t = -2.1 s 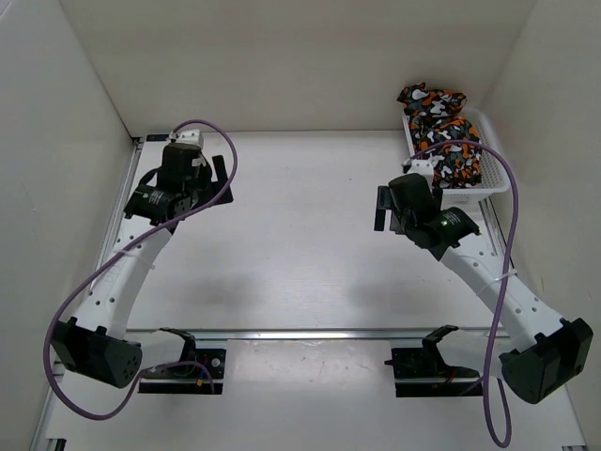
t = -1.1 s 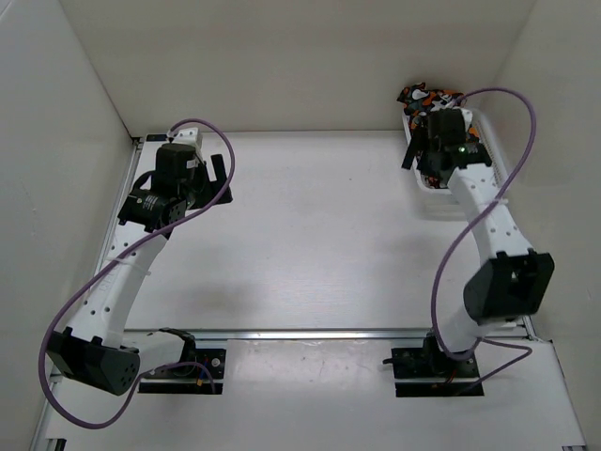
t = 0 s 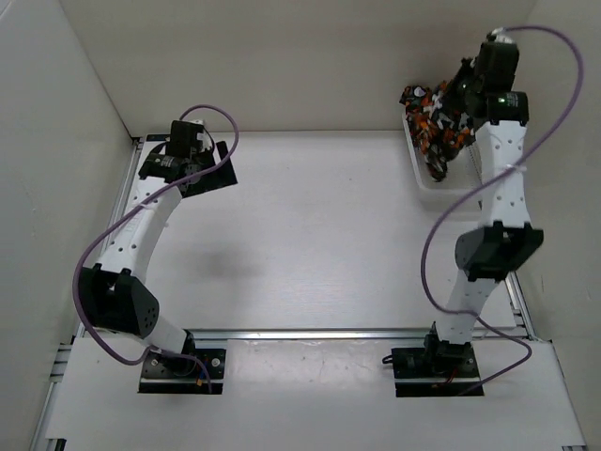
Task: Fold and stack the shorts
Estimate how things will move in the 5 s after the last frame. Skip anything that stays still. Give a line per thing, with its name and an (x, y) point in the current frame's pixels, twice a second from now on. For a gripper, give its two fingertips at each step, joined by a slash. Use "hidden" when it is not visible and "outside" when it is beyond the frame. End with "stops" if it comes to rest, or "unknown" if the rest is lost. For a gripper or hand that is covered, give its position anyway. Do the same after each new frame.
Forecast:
orange camouflage shorts: (439, 124) (377, 205) (346, 249) (346, 249) (345, 239) (302, 163) (300, 177) (297, 195) (297, 195) (315, 202) (321, 204)
robot's left gripper: (203, 190)/(233, 181) (164, 182)/(193, 165) (223, 239)/(249, 230) (240, 268)/(265, 260) (260, 254)/(260, 254) (218, 113)/(218, 113) (277, 218)/(302, 209) (203, 202)/(218, 190) (185, 220)/(199, 207) (186, 226)/(204, 209) (209, 256)/(231, 239)
robot's right gripper: (441, 96)/(441, 96) (352, 151)/(362, 150) (357, 211)/(375, 212) (316, 316)/(340, 302) (327, 303)/(327, 303) (354, 121)/(355, 120) (403, 168)/(436, 173) (314, 245)/(339, 240) (287, 278)/(296, 271) (373, 268)/(374, 268) (367, 262)/(392, 274)

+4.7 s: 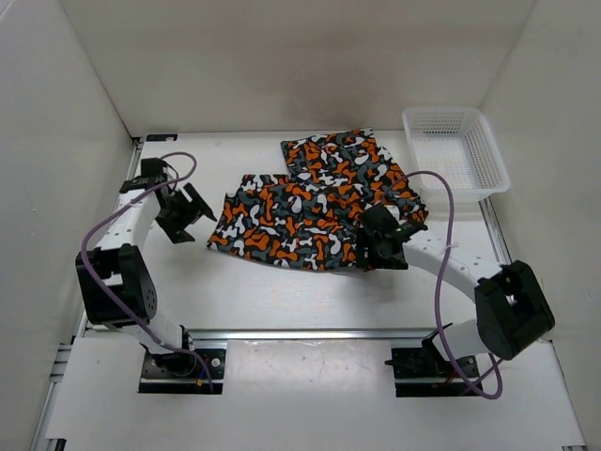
robot's left gripper: (195, 238)/(215, 220) (210, 252)/(230, 236) (220, 242)/(220, 242) (220, 242)/(220, 242) (224, 202)/(224, 202) (249, 250)/(249, 250) (248, 247)/(248, 247) (248, 246)/(248, 246) (242, 236)/(242, 236) (243, 232)/(243, 232) (243, 231)/(243, 231)
robot's right gripper: (363, 265)/(391, 266) (366, 259)/(384, 277) (360, 259)/(364, 282) (361, 263)/(361, 263) (390, 190)/(390, 190) (400, 251)/(419, 271) (380, 256)/(385, 277) (381, 260)/(381, 265) (386, 254)/(386, 254) (390, 258)/(390, 258) (386, 253)/(395, 274)

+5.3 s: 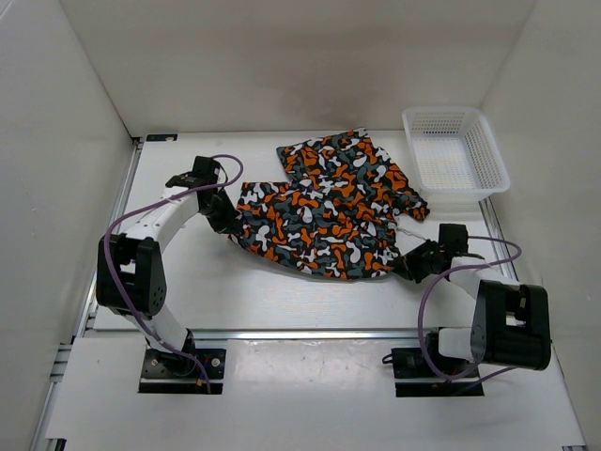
orange camouflage shorts: (330, 209) (324, 186) (305, 175) (275, 234) (288, 241) (293, 218) (303, 229) (322, 250) (333, 258) stops
robot's left gripper: (243, 231)/(243, 231) (228, 181)/(228, 181) (164, 117)/(164, 117) (85, 144)/(85, 144) (184, 102)/(184, 102) (204, 124)/(204, 124) (213, 173)/(213, 173) (253, 276)/(253, 276) (277, 304)/(282, 303) (271, 320)/(302, 320) (286, 322)/(286, 322)
robot's right gripper: (389, 263)/(390, 267) (408, 199)/(408, 199) (432, 167)/(432, 167) (446, 180)/(446, 180) (385, 173)/(385, 173) (366, 163)/(366, 163) (382, 177)/(382, 177) (408, 219)/(408, 219) (421, 234)/(422, 235) (411, 228)/(435, 245) (411, 237)/(433, 252)

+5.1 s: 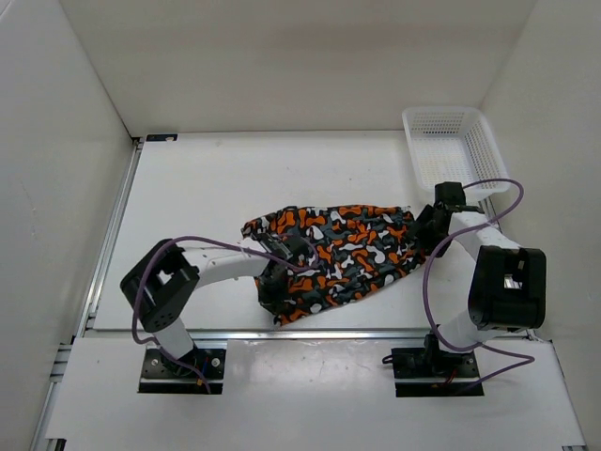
orange camouflage shorts: (334, 257) (320, 247) (311, 245) (310, 246) (315, 247) (305, 246) (291, 249) (285, 250) (285, 249) (285, 249) (279, 247)
robot's left gripper: (277, 313)/(277, 313) (243, 272)/(243, 272) (218, 264)/(247, 254) (240, 234)/(243, 232) (238, 246)/(238, 246) (241, 247)/(241, 247) (248, 249)/(248, 249) (239, 250)/(239, 250) (210, 221)/(221, 214) (237, 254)/(264, 245) (251, 250)/(251, 250)
robot's right gripper: (410, 242)/(426, 253) (398, 261)/(399, 262) (391, 260)/(417, 275) (390, 259)/(403, 267) (400, 258)/(401, 258) (379, 213)/(380, 213) (281, 230)/(282, 229) (272, 243)/(273, 243) (259, 244)/(282, 235) (353, 228)/(367, 230) (358, 227)/(373, 230)

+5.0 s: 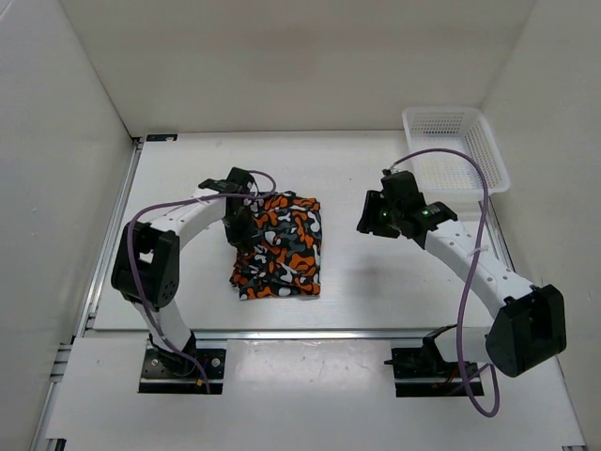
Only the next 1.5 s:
robot's left gripper: (251, 250)/(251, 250) (239, 234)/(252, 230) (251, 242)/(252, 242) (222, 190)/(251, 183)
robot's right gripper: (358, 227)/(373, 230) (336, 228)/(336, 228) (308, 240)/(308, 240) (353, 191)/(384, 194)

